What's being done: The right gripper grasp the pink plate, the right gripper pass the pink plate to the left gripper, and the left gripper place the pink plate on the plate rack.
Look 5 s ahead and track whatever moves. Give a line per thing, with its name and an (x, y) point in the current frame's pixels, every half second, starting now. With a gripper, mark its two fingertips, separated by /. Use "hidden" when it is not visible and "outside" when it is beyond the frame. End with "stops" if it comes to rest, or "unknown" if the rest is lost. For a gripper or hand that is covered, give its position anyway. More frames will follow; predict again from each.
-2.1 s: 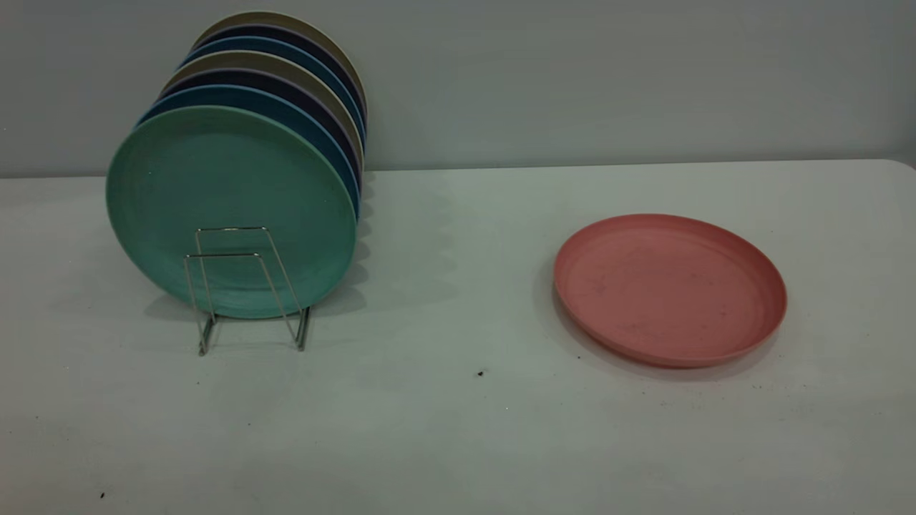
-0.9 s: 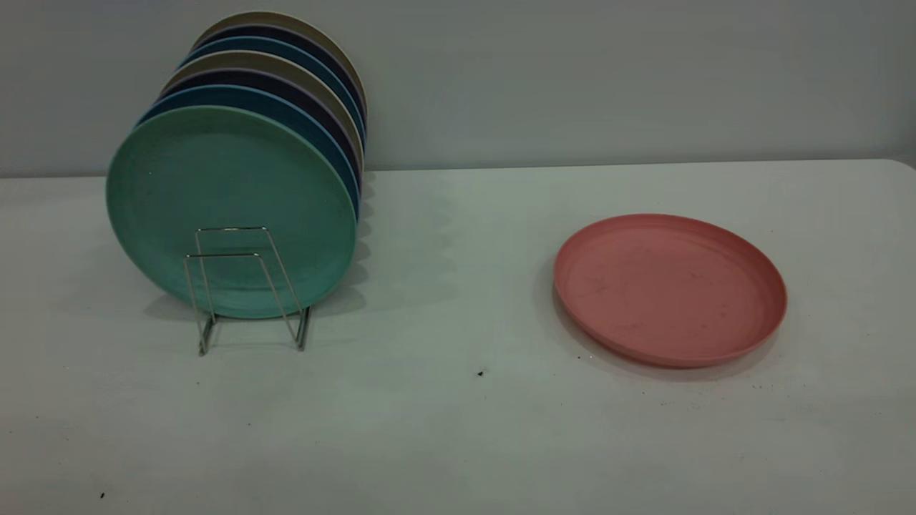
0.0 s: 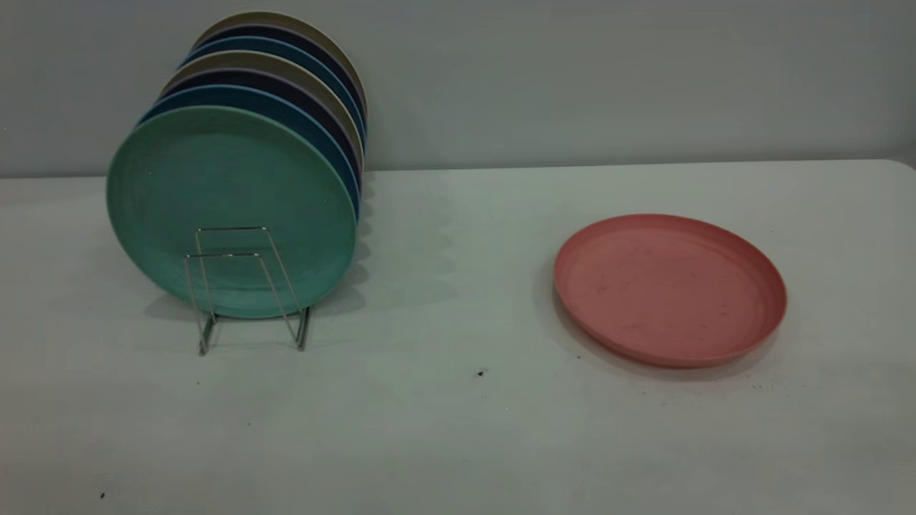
pink plate: (670, 289) (670, 289) (670, 289) (670, 289) (670, 289) (667, 289) (666, 289) (692, 290) (596, 274) (495, 265) (386, 271)
robot's left gripper: outside outside outside outside/(10, 106) outside/(17, 124) outside/(24, 151) outside/(24, 150) (29, 219)/(86, 178) (211, 252)/(248, 210) (254, 291)/(286, 248) (255, 289)/(286, 246)
robot's right gripper: outside outside (808, 121)/(860, 133) (798, 232)/(836, 254) (784, 270)/(819, 288) (774, 284)/(808, 302) (736, 301)/(747, 307) (790, 274)/(791, 274) (693, 261)/(694, 262) (596, 247)/(597, 248) (511, 256)/(512, 257)

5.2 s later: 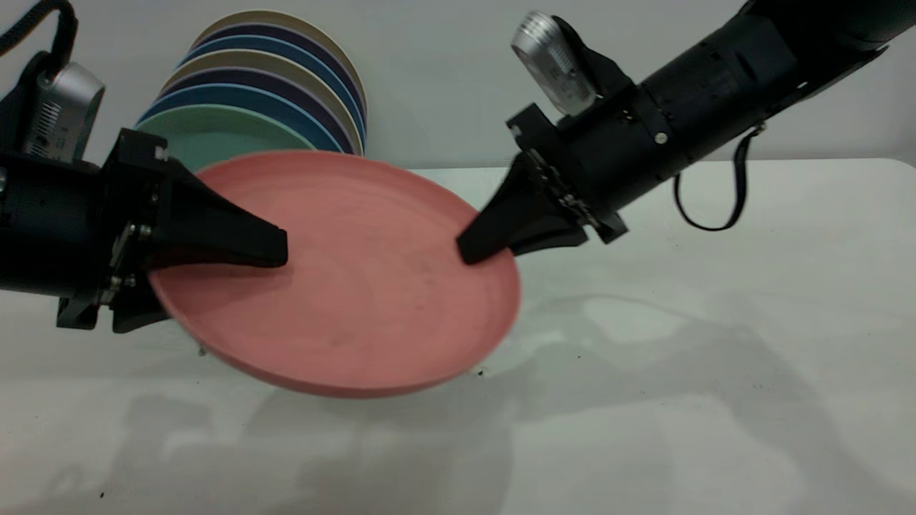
pink plate: (334, 273) (311, 293) (289, 310) (263, 305) (179, 213) (141, 125) (159, 94) (171, 134) (189, 187) (196, 208) (219, 234)
robot's left gripper: (256, 291)/(284, 253) (258, 287)/(267, 276) (236, 304)/(246, 297) (213, 284)/(224, 281) (147, 146)/(153, 153) (133, 50)/(130, 66) (154, 13)/(153, 30) (171, 68)/(171, 84) (191, 124)/(191, 138) (197, 146)/(197, 160) (197, 138)/(196, 166)
robot's right gripper: (463, 249)/(464, 250) (442, 234)/(458, 246) (581, 201)/(608, 228) (734, 250)/(767, 269) (837, 232)/(882, 234) (840, 233)/(886, 235) (840, 233)/(885, 234) stops

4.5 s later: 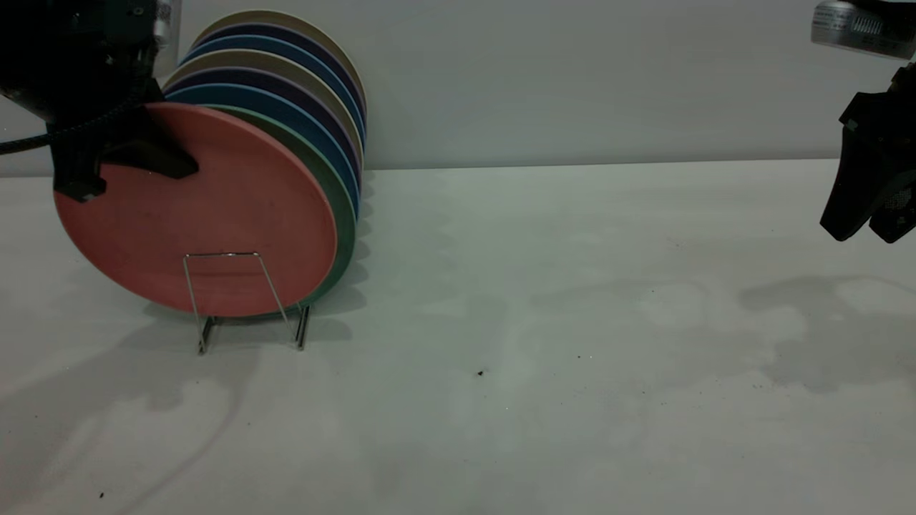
pink plate: (196, 209) (219, 235) stops
robot's left gripper: (197, 146)/(197, 160) (197, 137)/(196, 166) (184, 82)/(183, 113) outside/(163, 7) outside outside outside outside outside outside outside
robot's right gripper: (834, 229)/(880, 232) (834, 229)/(880, 231) (834, 228)/(880, 231) (813, 219)/(857, 226) (876, 102)/outside outside outside outside outside outside outside

